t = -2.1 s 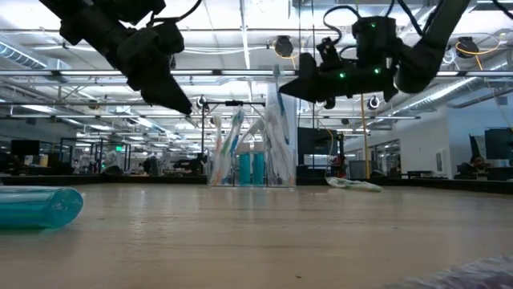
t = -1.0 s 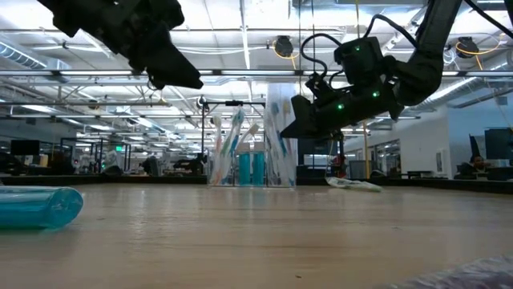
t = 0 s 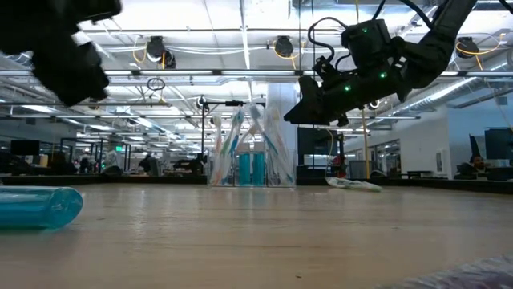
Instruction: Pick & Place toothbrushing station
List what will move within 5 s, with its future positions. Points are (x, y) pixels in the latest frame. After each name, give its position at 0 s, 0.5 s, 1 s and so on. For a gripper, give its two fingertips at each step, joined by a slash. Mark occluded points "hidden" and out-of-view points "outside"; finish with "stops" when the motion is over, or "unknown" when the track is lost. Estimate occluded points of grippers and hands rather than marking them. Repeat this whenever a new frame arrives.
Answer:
small blue mouthwash bottle: (32, 207) (29, 208) (37, 207) (84, 177) (192, 104) (236, 99) (238, 122) (240, 128) (239, 131) (243, 139) (251, 164)
robot's left gripper: (100, 95)/(81, 69) outside outside (40, 182)/(16, 183) (201, 83)/(193, 90) (225, 91)/(217, 97) (246, 106)/(238, 111) (241, 114)/(232, 118) (240, 116)/(231, 120) (244, 118)/(232, 123) (245, 116)/(231, 124)
robot's right gripper: (288, 117)/(294, 120) (283, 114)/(287, 117) (284, 115)/(287, 117) (283, 115)/(286, 118) (303, 100)/(305, 101) (306, 88)/(308, 88) stops

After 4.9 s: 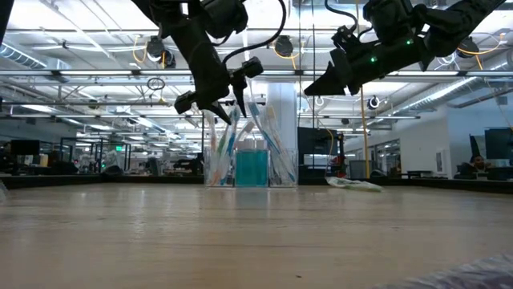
wrapped green toothbrush: (2, 191) (2, 191) (2, 191) (2, 191) (6, 191) (11, 191) (19, 191) (26, 192) (24, 195) (115, 140) (206, 84)
robot's left gripper: (245, 117)/(231, 123) (254, 96)/(243, 107) (211, 63)/(213, 61) (97, 96)/(98, 87) outside outside outside outside (4, 209)/outside (197, 138)/(196, 138) (236, 79)/(236, 80)

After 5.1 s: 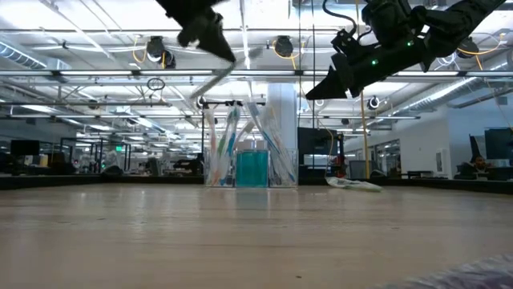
wrapped green toothbrush: (224, 73) (236, 74) (226, 117) (219, 142) (214, 143) stops
wrapped green toothbrush: (354, 185) (354, 185) (354, 185) (354, 185) (354, 185) (354, 185) (354, 185) (354, 185) (357, 183) (322, 130) (287, 96)
robot's left gripper: (235, 63)/(235, 63) (238, 56)/(238, 56) (228, 99)/(228, 99) (222, 127)/(222, 127) (216, 126)/(216, 126) (209, 117)/(219, 119) (204, 71)/(214, 68) (205, 77)/(214, 76) (205, 77)/(214, 76) (205, 77)/(214, 76) (212, 81)/(220, 79)
robot's right gripper: (309, 94)/(310, 95) (311, 101)/(312, 101) (308, 93)/(309, 93) (304, 76)/(305, 77) (305, 82)/(306, 82) (305, 88)/(307, 89) (332, 134)/(338, 135) (342, 174)/(351, 174) (341, 180)/(345, 181) (309, 124)/(309, 124) (282, 71)/(282, 71)

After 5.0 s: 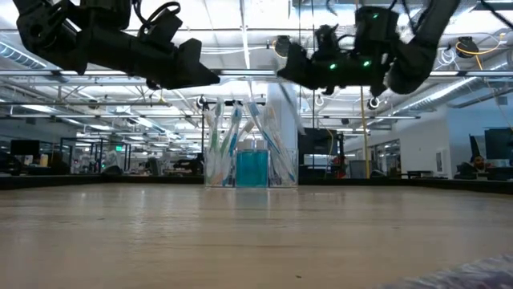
wrapped green toothbrush: (287, 96) (277, 134) (281, 140) stops
wrapped purple toothbrush: (465, 277) (465, 277) (465, 277) (465, 277) (465, 277) (465, 277) (464, 276) (423, 268) (271, 215) (232, 102) (237, 126)
robot's left gripper: (212, 81)/(220, 79) (211, 88)/(219, 87) (210, 93)/(218, 92) (207, 106)/(215, 104) (211, 106)/(218, 103) (212, 106)/(219, 103) (216, 114)/(221, 106) (217, 107)/(222, 97) (229, 62)/(228, 44) (248, 64)/(248, 44) (266, 140)/(273, 125)
robot's right gripper: (282, 71)/(282, 71) (274, 109)/(274, 109) (283, 118)/(284, 118) (284, 116)/(291, 115) (341, 52)/(328, 67) outside/(466, 12) outside/(478, 134) outside/(500, 247) (462, 183)/(453, 184) (323, 118)/(319, 116) (297, 125)/(295, 122)

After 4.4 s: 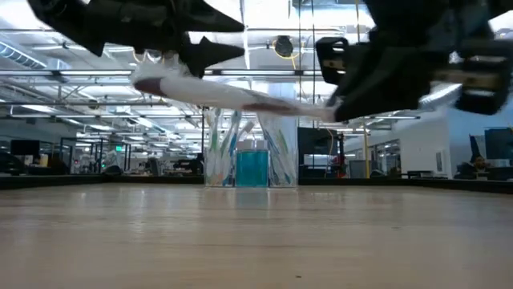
wrapped purple toothbrush: (231, 97) (236, 122) (241, 146) (244, 164) (242, 158) (240, 153) (198, 81) (207, 103) (215, 124) (222, 141) (223, 139)
robot's left gripper: (244, 51)/(242, 29) (267, 118)/(273, 101) (277, 149)/(284, 134) (276, 149)/(283, 138) (279, 143)/(280, 142) (273, 131)/(274, 131) (221, 66)/(221, 66) (228, 65)/(229, 65) (232, 112)/(232, 112) (231, 119)/(234, 119) (217, 104)/(228, 104)
robot's right gripper: (335, 117)/(331, 116) (300, 124)/(298, 122) (296, 130)/(294, 127) (292, 129)/(290, 127) (292, 130)/(289, 127) (293, 132)/(285, 120) (294, 129)/(289, 117) (290, 131)/(284, 121) (290, 132)/(285, 122) (289, 131)/(284, 121) (278, 114)/(275, 112)

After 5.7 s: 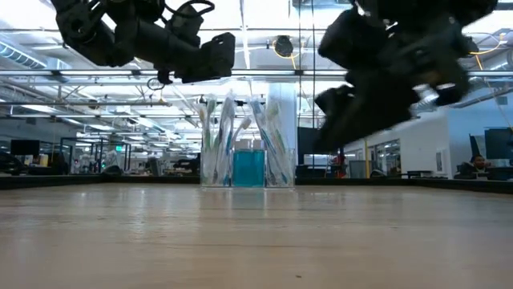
wrapped orange toothbrush: hidden hidden hidden hidden hidden hidden hidden hidden (343, 136) (293, 109) (278, 103)
robot's left gripper: (221, 74)/(231, 72) (226, 80)/(235, 78) (226, 88)/(235, 83) (235, 85)/(244, 80) (235, 90)/(243, 85) (234, 95)/(243, 89) (234, 97)/(242, 91) (237, 96)/(245, 89) (260, 85)/(263, 70) (261, 80)/(264, 58) (285, 107)/(292, 76)
robot's right gripper: (320, 143)/(309, 144) outside outside outside outside outside outside outside (333, 124)/(332, 122) (295, 108)/(293, 105) (284, 99)/(283, 96)

